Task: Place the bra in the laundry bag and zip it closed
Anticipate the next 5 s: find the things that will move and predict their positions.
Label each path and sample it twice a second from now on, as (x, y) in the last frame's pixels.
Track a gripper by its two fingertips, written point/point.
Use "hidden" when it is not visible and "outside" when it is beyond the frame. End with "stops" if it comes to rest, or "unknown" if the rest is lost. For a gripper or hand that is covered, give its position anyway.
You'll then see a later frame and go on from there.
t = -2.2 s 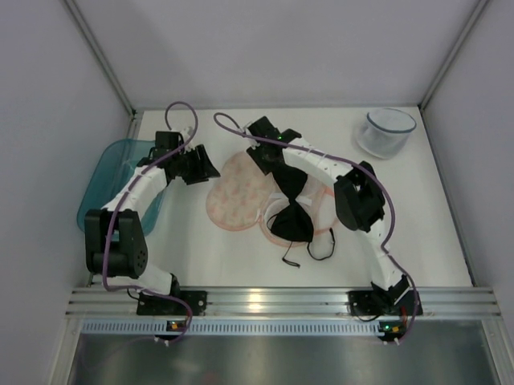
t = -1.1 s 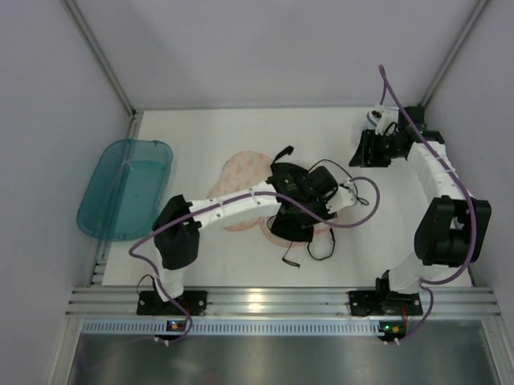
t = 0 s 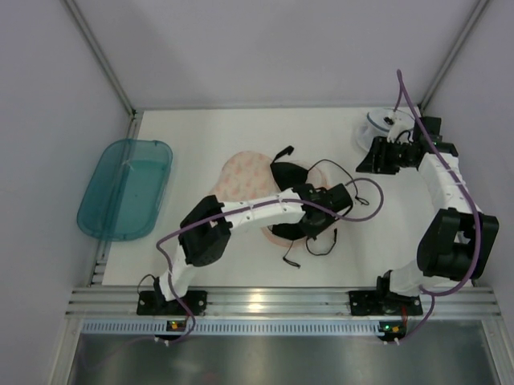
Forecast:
robot's left gripper: (309, 232)/(309, 232) (293, 212)/(293, 212) (271, 212)/(271, 212) (258, 214)/(258, 214) (267, 206)/(267, 206) (292, 233)/(300, 242) (257, 176)/(274, 182) (254, 225)/(261, 224) (266, 231)/(271, 229) (263, 231)/(271, 229) (274, 232)/(274, 232)
robot's right gripper: (358, 170)/(366, 170) (356, 172)/(364, 172) (355, 174)/(362, 174) (347, 179)/(353, 178) (343, 180)/(348, 179) (347, 174)/(354, 173) (346, 167)/(354, 165) (312, 205)/(315, 203) (305, 214)/(306, 213) (304, 220)/(305, 220) (305, 222)/(306, 221)

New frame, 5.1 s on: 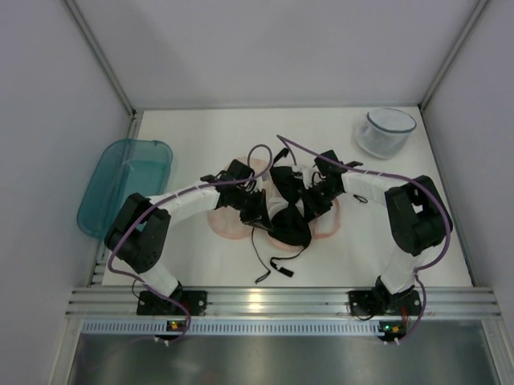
black bra: (289, 207) (283, 203) (279, 201) (280, 201) (280, 205) (275, 221) (271, 227) (270, 217) (271, 214) (273, 219) (273, 219)
robot's left gripper: (272, 229)/(272, 229) (250, 207)/(250, 207) (276, 218)/(276, 218) (269, 210)/(269, 210) (269, 213)/(269, 213) (253, 238)/(253, 238) (247, 242)/(247, 242) (245, 214)/(245, 214) (276, 225)/(281, 230) (292, 212)/(308, 223) (233, 198)/(247, 197)
robot's right gripper: (305, 221)/(307, 221) (307, 218)/(310, 216) (315, 195)/(321, 197) (324, 198)/(329, 200) (323, 196)/(329, 197) (321, 187)/(327, 187) (313, 191)/(319, 189) (311, 192)/(317, 191) (316, 190)/(322, 189) (322, 178)/(329, 178) (281, 168)/(290, 163)

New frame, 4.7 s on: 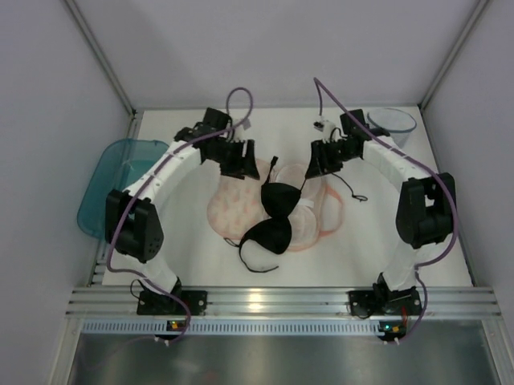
black bra: (273, 219) (273, 219) (274, 219) (275, 218) (284, 203) (285, 201) (285, 201) (285, 201) (288, 201) (292, 200) (294, 201)
robot's left gripper: (247, 179)/(261, 179) (232, 210)/(247, 208) (229, 215)/(243, 212) stops
robot's right gripper: (306, 178)/(313, 176) (273, 177)/(281, 171) (275, 192)/(281, 187) (282, 188)/(282, 188) (302, 166)/(302, 166) (298, 163)/(306, 156) (275, 227)/(276, 219) (257, 236)/(258, 226) (264, 234)/(264, 234) (284, 216)/(284, 216) (295, 239)/(295, 235)

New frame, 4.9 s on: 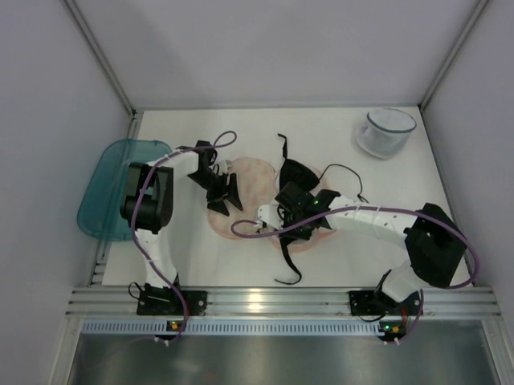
robot's left gripper: (229, 215)/(242, 210) (229, 203)/(244, 200) (240, 228)/(246, 245) (261, 268)/(258, 283) (275, 282)/(271, 296) (276, 288)/(276, 288) (288, 265)/(287, 271) (280, 279)/(280, 288) (285, 287)/(285, 290) (286, 285)/(286, 285) (294, 230)/(294, 230)
robot's right gripper: (295, 235)/(295, 235) (284, 213)/(288, 198) (297, 210)/(302, 204) (327, 182)/(335, 180) (337, 180)/(346, 178) (337, 182)/(346, 180) (337, 183)/(346, 180) (334, 186)/(351, 181) stops

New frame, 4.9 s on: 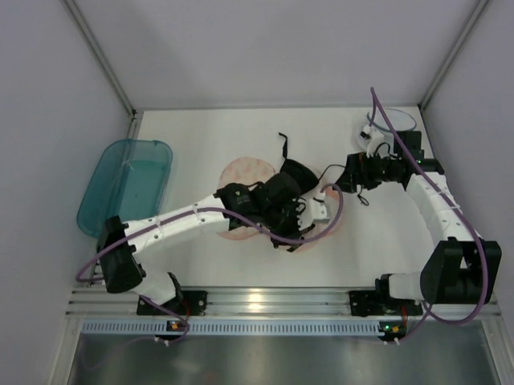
robot's left gripper: (297, 246)/(297, 246) (289, 210)/(289, 210) (279, 191)/(283, 193) (264, 166)/(281, 174) (234, 154)/(256, 159) (207, 153)/(230, 156) (201, 155)/(225, 158) (187, 151)/(209, 147) (192, 150)/(212, 145) (239, 116)/(255, 115) (271, 139)/(285, 139)
robot's right gripper: (334, 187)/(351, 182) (329, 188)/(345, 184) (333, 189)/(349, 184) (357, 193)/(369, 190) (362, 199)/(367, 197) (355, 167)/(355, 167) (290, 186)/(290, 186) (246, 197)/(246, 197) (233, 210)/(242, 203) (310, 138)/(333, 129) (342, 173)/(367, 166)

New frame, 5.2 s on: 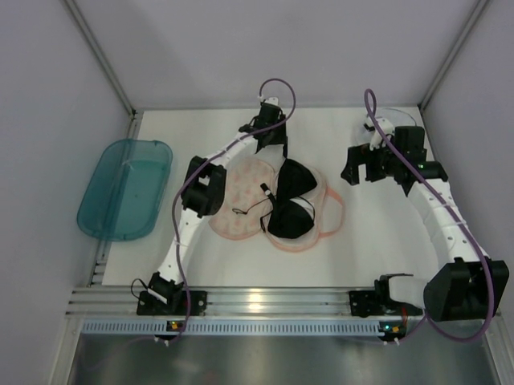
robot's left gripper: (271, 139)/(284, 138) (279, 139)/(291, 139) (282, 137)/(282, 137) (277, 132)/(277, 132) (285, 163)/(285, 163) (293, 187)/(293, 187) (292, 195)/(292, 195) (291, 191)/(291, 191) (289, 185)/(289, 185) stops
robot's right gripper: (343, 174)/(367, 167) (345, 178)/(369, 170) (345, 178)/(369, 171) (342, 181)/(365, 173) (338, 184)/(357, 177) (335, 187)/(345, 185) (324, 183)/(336, 181) (309, 179)/(320, 176) (310, 182)/(310, 182) (311, 183)/(314, 183) (311, 178)/(316, 177)

